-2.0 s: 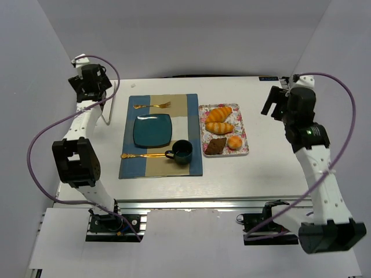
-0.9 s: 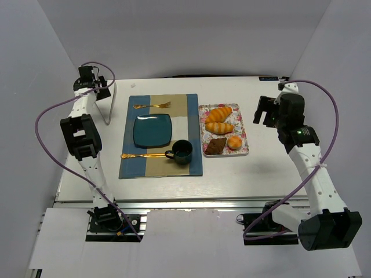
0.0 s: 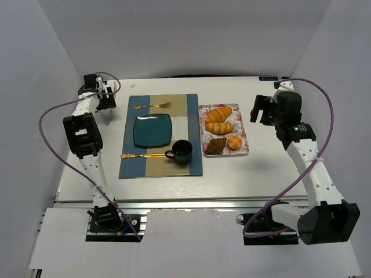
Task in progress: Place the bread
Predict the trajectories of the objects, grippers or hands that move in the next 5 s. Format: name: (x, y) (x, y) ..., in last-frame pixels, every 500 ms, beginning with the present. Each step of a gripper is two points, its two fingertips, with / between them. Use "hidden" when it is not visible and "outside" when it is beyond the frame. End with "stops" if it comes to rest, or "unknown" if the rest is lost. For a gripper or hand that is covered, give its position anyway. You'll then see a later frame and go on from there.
metal tongs: (105, 103) (105, 103) (106, 101) (93, 77) (150, 66) (203, 112) (219, 139) (222, 143) (224, 142) (228, 130) (192, 122)
round orange bun: (234, 142) (234, 142) (234, 142) (234, 142) (234, 142) (234, 142) (234, 142) (234, 141) (235, 140) (241, 123) hidden
robot's left gripper: (98, 111)/(113, 108) (100, 114)/(114, 111) (102, 110)/(111, 108) (94, 91)/(102, 88) (139, 68)/(148, 66) (193, 118)/(201, 121) (209, 146)/(217, 151) (214, 144)/(222, 150) (214, 147)/(224, 153) (222, 135)/(228, 139) (157, 116)/(166, 116)
robot's right gripper: (252, 112)/(272, 114) (252, 112)/(271, 114) (251, 112)/(271, 113) (251, 112)/(271, 114) (254, 116)/(274, 116) (278, 120)/(302, 125) (282, 130)/(307, 136) (282, 131)/(307, 137) (281, 132)/(306, 138) (281, 132)/(306, 138) (275, 131)/(298, 135)

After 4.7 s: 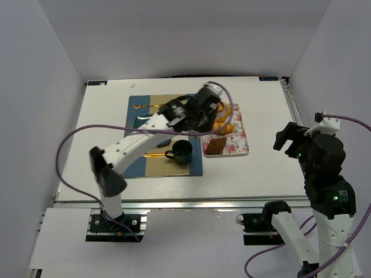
metal tongs: (208, 119) (177, 125) (159, 129) (161, 121) (171, 114) (198, 132) (207, 144) (207, 148) (205, 132) (162, 115) (146, 128)
round orange bun: (218, 107) hidden hidden hidden (161, 124) hidden hidden hidden hidden (161, 124) (161, 124)
brown chocolate croissant: (216, 147) (216, 147) (216, 147) (216, 147) (216, 147) (216, 147) (216, 147) (216, 147) (215, 126) hidden hidden
robot's left gripper: (201, 124)/(209, 127) (152, 122)/(160, 121) (153, 134)/(162, 133) (151, 135)/(163, 135) (165, 120)/(176, 121) (191, 138)/(202, 143) (194, 143)/(205, 148) (194, 147)/(205, 152) (199, 143)/(205, 146) (156, 123)/(163, 122) (137, 140)/(143, 138)
robot's right gripper: (278, 133)/(302, 138) (272, 131)/(295, 135) (272, 130)/(296, 134) (272, 130)/(296, 134) (271, 130)/(294, 134) (272, 130)/(295, 135) (273, 131)/(295, 136) (272, 131)/(295, 136) (272, 132)/(294, 137) (269, 129)/(292, 134) (267, 129)/(289, 133)

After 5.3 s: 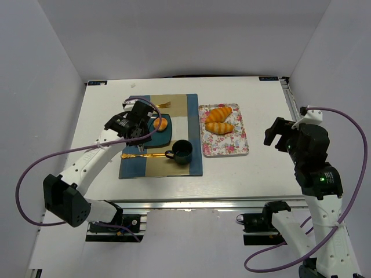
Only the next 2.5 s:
metal tongs: (142, 135) (144, 133) (122, 114) (112, 99) (111, 108) (109, 108)
robot's left gripper: (137, 141)/(145, 139) (137, 141)/(150, 138) (117, 121)/(127, 116) (108, 114)/(117, 111) (103, 119)/(116, 115) (87, 114)/(104, 105)
robot's right gripper: (267, 130)/(289, 134) (267, 130)/(289, 134) (264, 129)/(286, 133) (260, 129)/(281, 133) (259, 131)/(279, 136) (258, 132)/(278, 136)

